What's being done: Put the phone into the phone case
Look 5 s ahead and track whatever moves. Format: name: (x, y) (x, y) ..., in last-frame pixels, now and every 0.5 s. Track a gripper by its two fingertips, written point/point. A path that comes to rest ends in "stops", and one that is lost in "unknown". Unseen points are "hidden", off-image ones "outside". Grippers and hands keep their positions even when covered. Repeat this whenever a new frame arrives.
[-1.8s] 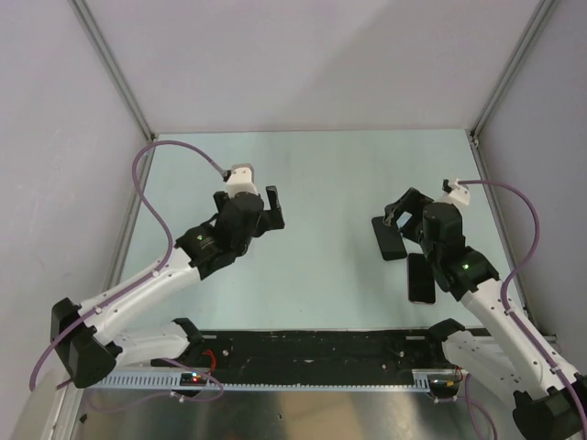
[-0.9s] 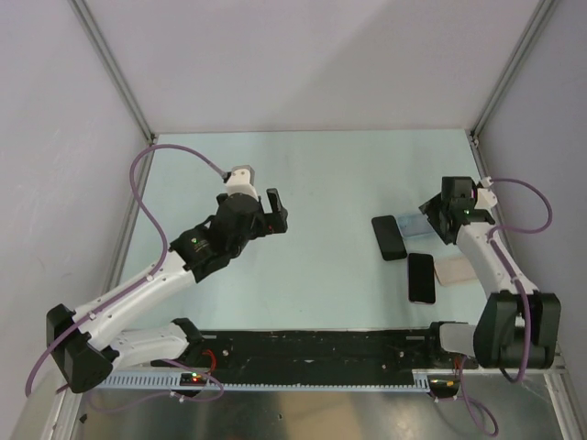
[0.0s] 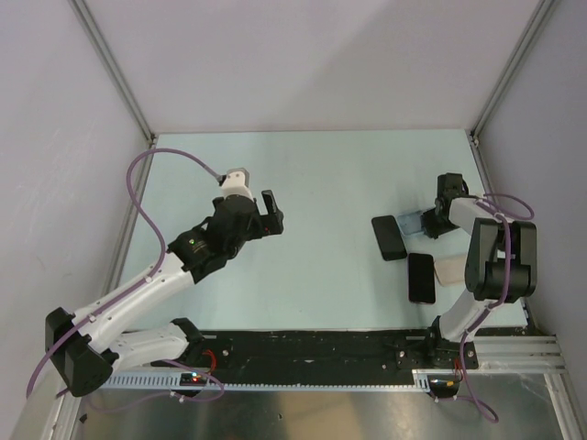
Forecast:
light blue phone case: (417, 223) (423, 182) (317, 201) (300, 235) (302, 234) (303, 233) (296, 232) (292, 231) (293, 237) (294, 244) (293, 245)
robot's left gripper: (249, 218)/(280, 213) (244, 216)/(275, 210) (217, 234)/(244, 218) (219, 251)/(242, 230) (260, 248)/(278, 231) (270, 252)/(282, 243) (279, 245)/(279, 245) (279, 214)/(279, 214) (288, 231)/(288, 231) (282, 227)/(282, 227) (276, 222)/(278, 224)
robot's right gripper: (425, 228)/(427, 233) (430, 194)/(430, 194) (328, 213)/(328, 213) (299, 225)/(317, 242) (367, 178)/(387, 196) (381, 182)/(402, 199) (380, 186)/(402, 202) (381, 189)/(407, 202) (379, 216)/(403, 229) (376, 221)/(400, 233) (353, 241)/(380, 247)

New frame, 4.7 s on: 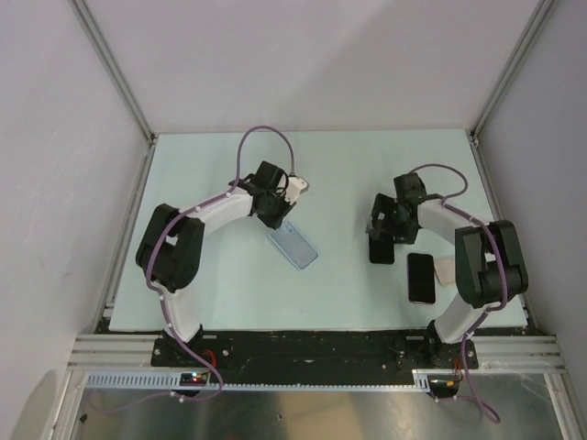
black phone: (382, 241) (377, 242) (373, 244) (369, 245) (352, 243) (332, 243) (326, 241) (320, 240) (317, 239) (316, 236) (309, 218)
robot's left gripper: (279, 226)/(279, 226) (269, 214)/(279, 222) (245, 204)/(264, 204) (242, 238)/(259, 231) (249, 244)/(266, 236) (252, 246)/(269, 238) (267, 248)/(283, 241) (299, 253)/(316, 251) (310, 250)/(322, 248) (316, 245)/(317, 245) (307, 218)/(308, 218)
robot's right gripper: (367, 231)/(393, 241) (354, 242)/(382, 249) (356, 243)/(383, 251) (358, 245)/(378, 250) (341, 242)/(359, 248) (326, 242)/(340, 249) (320, 243)/(336, 251) (314, 234)/(328, 248) (311, 233)/(325, 248) (311, 227)/(328, 245) (342, 199)/(362, 203)

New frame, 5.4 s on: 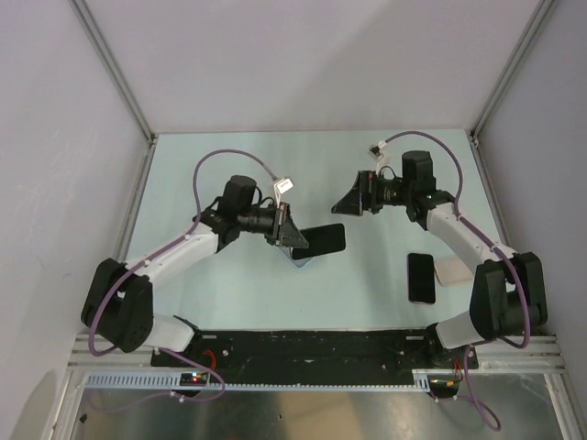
black phone: (318, 241) (319, 233) (323, 231) (325, 227) (346, 218) (350, 225) (350, 227) (346, 230) (333, 238) (311, 252) (302, 252)
robot's left gripper: (307, 244)/(308, 245) (308, 236)/(308, 236) (311, 234)/(311, 234) (309, 225)/(313, 228) (264, 198)/(274, 198) (265, 227)/(274, 229) (269, 228)/(275, 230) (274, 232)/(275, 232) (270, 252)/(270, 252) (269, 259)/(269, 259) (269, 260)/(269, 260)
robot's right gripper: (332, 209)/(344, 206) (329, 230)/(333, 227) (330, 231)/(331, 230) (333, 228)/(333, 227) (354, 219)/(354, 219) (358, 226)/(359, 226) (358, 228)/(358, 228) (354, 230)/(355, 231) (339, 238)/(340, 238) (315, 251)/(316, 251) (305, 249)/(305, 249)

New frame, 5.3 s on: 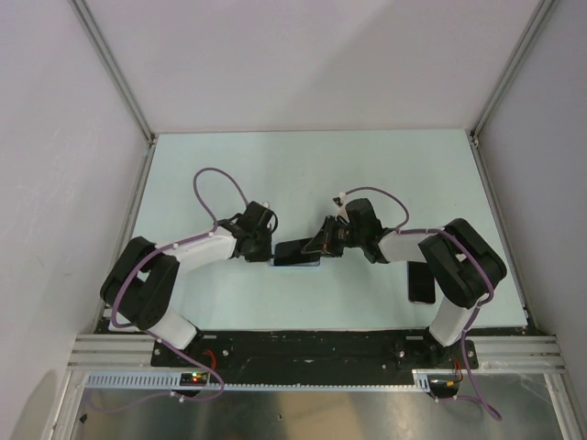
robot's right gripper: (303, 251)/(304, 251) (304, 252)/(304, 252) (301, 251)/(302, 251) (303, 251)/(306, 253) (312, 253)/(319, 255) (324, 255)/(340, 258) (324, 256)/(339, 258) (322, 256)/(336, 257) (320, 260)/(332, 261) (320, 264)/(331, 264) (319, 267)/(329, 266)

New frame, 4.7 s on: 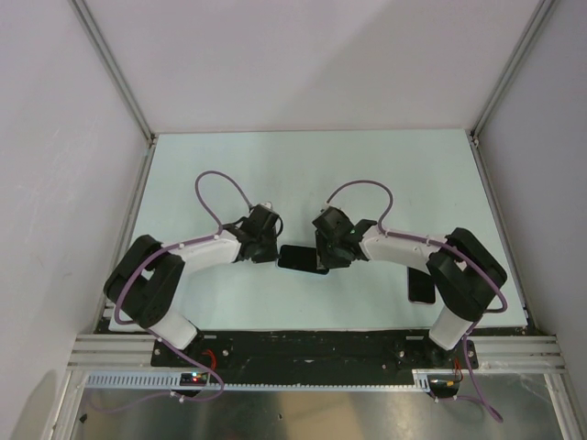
robot's left gripper: (276, 259)/(276, 259) (276, 258)/(276, 258) (273, 249)/(273, 249) (280, 277)/(280, 277) (289, 276)/(289, 276) (284, 266)/(284, 266) (278, 250)/(278, 250) (279, 265)/(281, 265) (286, 275)/(290, 275) stops
robot's right gripper: (318, 266)/(329, 266) (315, 269)/(331, 268) (317, 248)/(338, 247) (319, 240)/(330, 239) (316, 245)/(327, 244) (322, 254)/(332, 254) (320, 276)/(330, 275) (313, 269)/(324, 267) (307, 271)/(317, 270) (308, 275)/(315, 274) (308, 276)/(314, 275)

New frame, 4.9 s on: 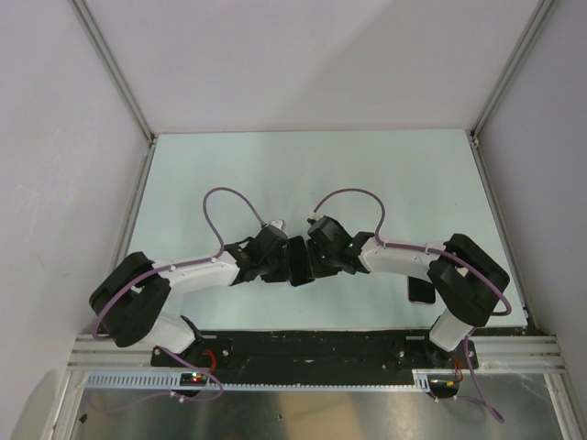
black phone: (297, 260) (297, 260) (297, 260) (297, 260) (297, 260) (297, 260) (297, 260) (297, 260) (299, 261) (304, 266) (306, 274)
light blue phone case: (297, 261) (297, 261) (297, 261) (297, 261) (297, 261) (297, 261) (297, 261) (297, 261) (299, 261) (304, 266) (306, 274)
robot's left gripper: (289, 278)/(291, 278) (289, 279)/(291, 279) (287, 277)/(292, 276) (286, 274)/(290, 273) (286, 274)/(290, 273) (285, 274)/(290, 273) (283, 281)/(286, 280) (290, 301)/(290, 301) (292, 289)/(292, 289) (282, 272)/(282, 272) (278, 261)/(279, 261)
robot's right gripper: (308, 275)/(314, 275) (308, 276)/(313, 275) (308, 277)/(313, 276) (311, 275)/(313, 275) (313, 276)/(313, 276) (313, 276)/(313, 276) (302, 220)/(302, 220) (294, 228)/(294, 228) (299, 235)/(299, 235) (323, 247)/(323, 247) (337, 264)/(339, 265)

